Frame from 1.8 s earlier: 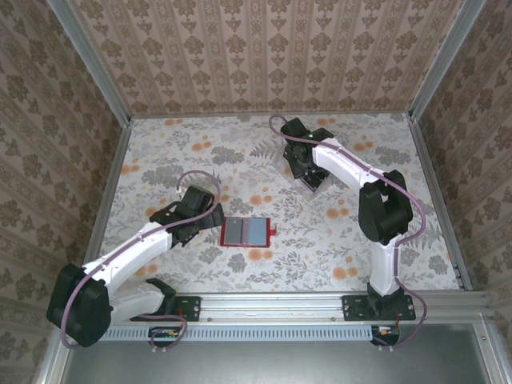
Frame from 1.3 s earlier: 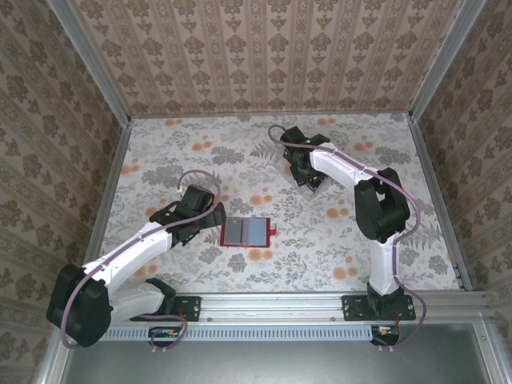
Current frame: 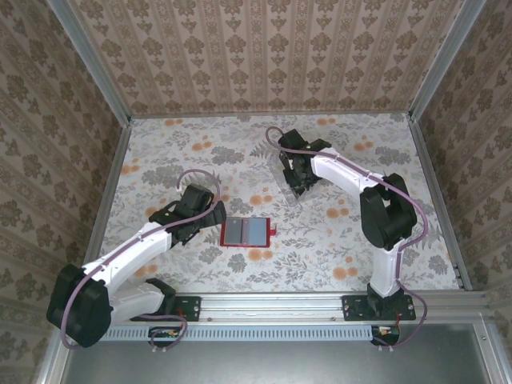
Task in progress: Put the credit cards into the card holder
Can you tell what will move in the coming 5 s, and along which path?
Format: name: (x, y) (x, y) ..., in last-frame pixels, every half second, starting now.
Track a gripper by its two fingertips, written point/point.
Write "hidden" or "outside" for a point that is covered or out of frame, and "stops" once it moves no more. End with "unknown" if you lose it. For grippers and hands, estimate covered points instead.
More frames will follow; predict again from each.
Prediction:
black credit card: (294, 186) (292, 185) (291, 184) (288, 184) (286, 184) (283, 183) (284, 180) (279, 177) (258, 204) (247, 225) (252, 229)
robot's right gripper: (296, 184)/(302, 182) (292, 184)/(298, 183) (291, 181)/(300, 178) (291, 184)/(300, 180) (292, 185)/(300, 181) (292, 186)/(296, 184) (293, 184)/(293, 184) (287, 172)/(287, 172) (257, 212)/(257, 212) (249, 224)/(249, 224) (253, 230)/(253, 230)

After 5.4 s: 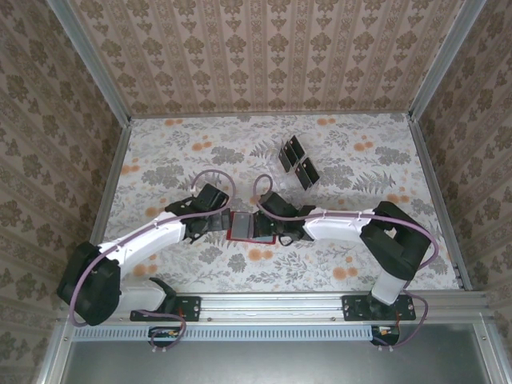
black credit card: (257, 225) (262, 218) (263, 217) (264, 216) (263, 216) (261, 217) stops
robot's left gripper: (193, 220)/(222, 218) (204, 218)/(233, 218) (215, 218)/(243, 219) (211, 228)/(239, 227) stops
robot's right gripper: (262, 224)/(262, 224) (265, 219)/(265, 219) (277, 220)/(277, 220) (269, 214)/(269, 214) (266, 216)/(266, 216) (264, 218)/(264, 218) stops

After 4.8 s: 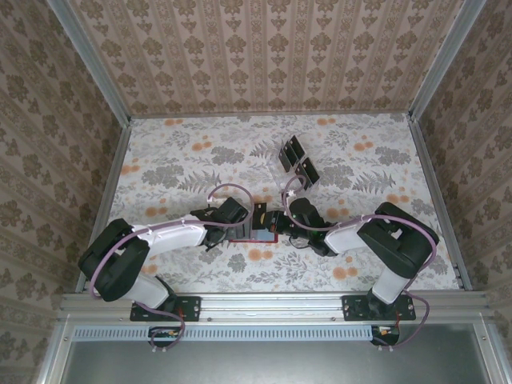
black credit card: (259, 216) (257, 219) (256, 222) (257, 225) (258, 227) (257, 228) (256, 228) stops
robot's right gripper: (262, 218)/(262, 218) (260, 221)/(260, 221) (260, 223)/(260, 223) (260, 226)/(260, 226) (261, 228)/(261, 228) (260, 230)/(260, 230) (259, 230)/(259, 230) (259, 230)/(259, 230) (256, 229)/(256, 229) (251, 224)/(256, 227) (251, 224)/(261, 228)

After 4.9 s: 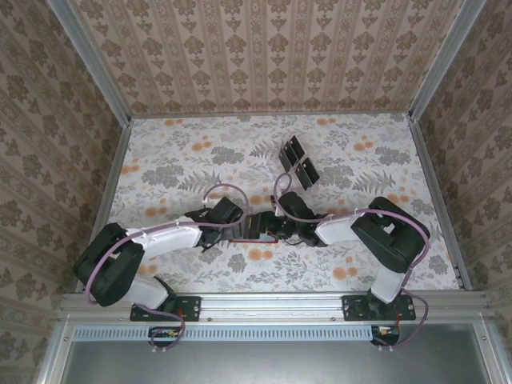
black credit card: (252, 226) (256, 227) (255, 226) (248, 224) (248, 224) (246, 224) (245, 225) (238, 225) stops
robot's left gripper: (204, 229)/(232, 226) (195, 235)/(223, 230) (196, 234)/(223, 230) (196, 234)/(223, 230) (196, 234)/(223, 230) (196, 234)/(223, 230) (196, 234)/(223, 230) (196, 234)/(223, 230) (195, 234)/(222, 229) (188, 232)/(215, 225) (189, 235)/(216, 229)
robot's right gripper: (251, 224)/(260, 228) (252, 225)/(262, 228) (256, 226)/(259, 227) (248, 223)/(254, 225) (256, 218)/(264, 219) (255, 218)/(259, 218) (250, 219)/(253, 220) (242, 220)/(245, 221) (240, 216)/(249, 218) (247, 218)/(249, 218) (245, 223)/(247, 223)

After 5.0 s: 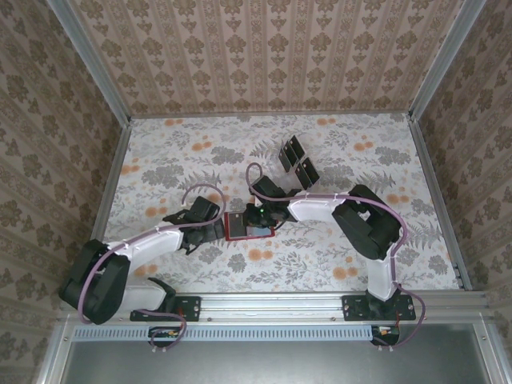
robot's left gripper: (189, 235)/(216, 229) (189, 235)/(216, 229) (190, 229)/(218, 224) (192, 231)/(221, 225) (195, 233)/(223, 228) (206, 230)/(234, 226) (217, 232)/(245, 230) (218, 231)/(246, 230) (218, 231)/(245, 230) (218, 231)/(245, 230) (217, 227)/(245, 225)
robot's right gripper: (245, 223)/(247, 223) (242, 220)/(249, 220) (254, 207)/(267, 206) (254, 213)/(265, 211) (251, 217)/(262, 216) (244, 215)/(255, 216) (243, 215)/(254, 216) (243, 215)/(253, 216) (251, 210)/(262, 213) (247, 211)/(257, 214) (242, 216)/(252, 219)

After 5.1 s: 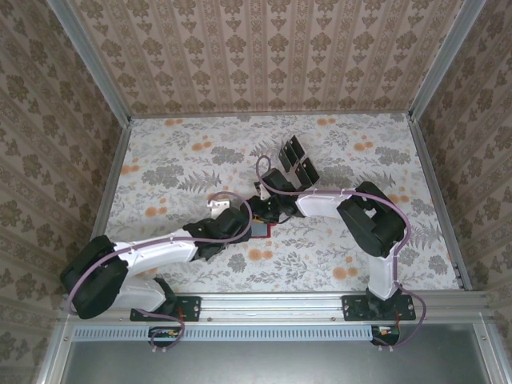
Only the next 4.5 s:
robot's left gripper: (215, 227)/(243, 224) (216, 231)/(243, 229) (216, 232)/(243, 230) (216, 232)/(243, 229) (216, 232)/(243, 229) (216, 232)/(243, 229) (215, 231)/(242, 228) (200, 227)/(228, 221) (188, 236)/(215, 228) (189, 237)/(216, 229)
robot's right gripper: (241, 216)/(251, 219) (240, 217)/(251, 220) (243, 212)/(253, 215) (249, 204)/(260, 207) (251, 209)/(262, 212) (247, 212)/(257, 215) (245, 215)/(255, 217) (227, 211)/(239, 212) (219, 215)/(230, 216) (231, 190)/(243, 191)

